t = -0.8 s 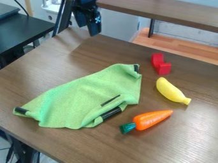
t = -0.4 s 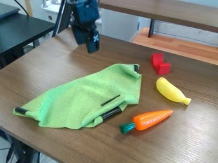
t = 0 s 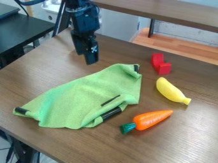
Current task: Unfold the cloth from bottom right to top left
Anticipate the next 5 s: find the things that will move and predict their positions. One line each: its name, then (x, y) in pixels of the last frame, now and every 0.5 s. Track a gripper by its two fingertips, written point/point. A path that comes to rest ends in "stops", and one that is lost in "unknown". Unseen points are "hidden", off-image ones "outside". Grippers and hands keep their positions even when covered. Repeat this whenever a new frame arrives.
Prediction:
green cloth with black tape: (86, 98) (86, 98) (86, 98) (86, 98) (86, 98) (86, 98) (86, 97) (86, 94) (86, 91) (84, 87) (82, 84)
black robot gripper: (80, 54)/(92, 64) (84, 66)/(96, 77) (93, 74)/(104, 86) (98, 81)/(109, 94) (100, 90)/(112, 104) (103, 98)/(112, 110) (106, 107)/(110, 110) (95, 87)/(99, 90) (84, 68)/(87, 70) (74, 51)/(77, 53) (73, 44)/(76, 45)

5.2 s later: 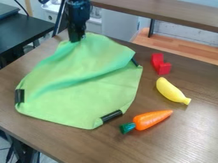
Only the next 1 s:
black robot gripper: (73, 41)/(76, 42) (68, 37)/(73, 40) (65, 34)/(75, 42)

